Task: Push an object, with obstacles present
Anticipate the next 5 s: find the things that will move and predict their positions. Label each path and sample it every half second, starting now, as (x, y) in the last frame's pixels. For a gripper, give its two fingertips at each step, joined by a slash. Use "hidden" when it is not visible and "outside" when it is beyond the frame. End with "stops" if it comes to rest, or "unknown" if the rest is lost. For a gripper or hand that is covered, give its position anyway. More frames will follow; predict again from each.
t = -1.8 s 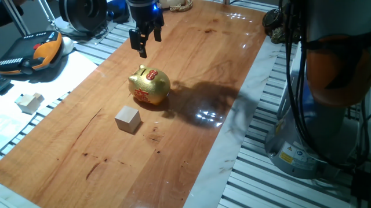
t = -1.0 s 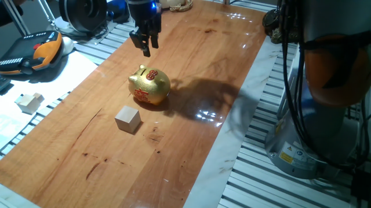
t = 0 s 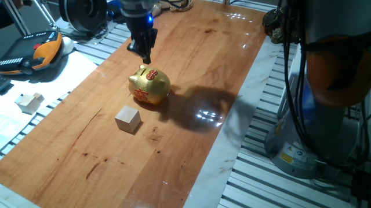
gripper: (147, 61)/(147, 61) (144, 76)/(144, 76) (141, 86)/(141, 86) (141, 99)/(141, 99) (140, 102)/(140, 102) (141, 103)/(141, 103) (141, 103)/(141, 103) (141, 104)/(141, 104) (138, 107)/(138, 107) (136, 111)/(136, 111) (134, 116)/(134, 116)

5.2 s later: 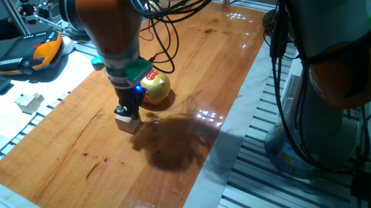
wooden cube: (128, 120) (128, 120) (128, 120) (128, 120) (127, 120) (124, 119) (121, 118) (119, 117) (118, 116) (117, 116) (115, 115)
gripper: (134, 116)/(134, 116) (136, 118)/(136, 118) (138, 119)/(138, 119) (138, 119)/(138, 119) (135, 118)/(135, 118) (130, 116)/(130, 116) (127, 115)/(127, 115) (123, 113)/(123, 113) (120, 110)/(120, 110) (125, 115)/(125, 115) (125, 114)/(125, 114)

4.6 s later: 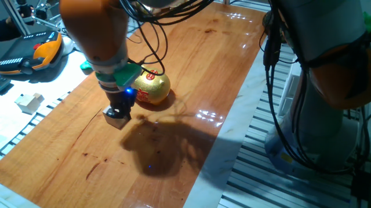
wooden cube: (117, 116) (115, 115) (114, 114) (113, 113) (113, 113) (113, 113) (113, 113) (113, 113) (112, 113) (111, 112) (108, 111)
gripper: (126, 116)/(126, 116) (124, 113)/(124, 113) (119, 110)/(119, 110) (119, 110)/(119, 110) (120, 111)/(120, 111) (119, 110)/(119, 110) (119, 110)/(119, 110) (119, 110)/(119, 110) (119, 110)/(119, 110) (118, 110)/(118, 110) (113, 109)/(113, 109)

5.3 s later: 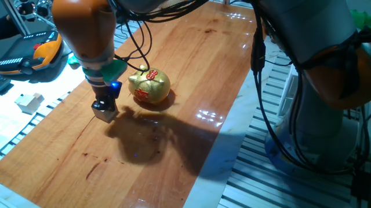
gripper: (110, 107)/(110, 107) (108, 105)/(108, 105) (108, 103)/(108, 103) (101, 101)/(101, 101) (96, 102)/(96, 102) (96, 102)/(96, 102) (96, 102)/(96, 102) (91, 105)/(91, 105) (89, 109)/(89, 109) (89, 109)/(89, 109) (92, 110)/(92, 110)

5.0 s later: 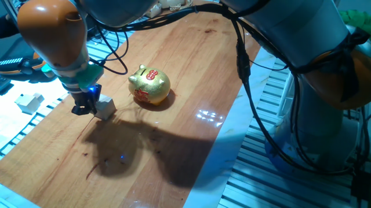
wooden cube: (103, 107) (103, 107) (104, 106) (105, 104) (107, 102) (109, 100) (109, 98) (110, 96) (111, 94) (113, 91) (115, 87)
gripper: (92, 110)/(92, 110) (92, 110)/(92, 110) (93, 109)/(93, 109) (95, 107)/(95, 107) (98, 106)/(98, 106) (100, 103)/(100, 103) (100, 101)/(100, 101) (102, 98)/(102, 98) (102, 97)/(102, 97) (104, 92)/(104, 92) (106, 90)/(106, 90)

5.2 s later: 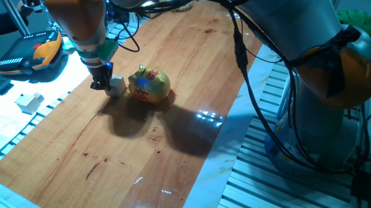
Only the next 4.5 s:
wooden cube: (115, 86) (117, 83) (119, 81) (120, 79) (122, 76) (125, 74) (127, 71) stops
gripper: (106, 88)/(106, 88) (108, 85)/(108, 85) (110, 83)/(110, 83) (112, 80)/(112, 80) (114, 77)/(114, 77) (117, 74)/(117, 74) (119, 72)/(119, 72) stops

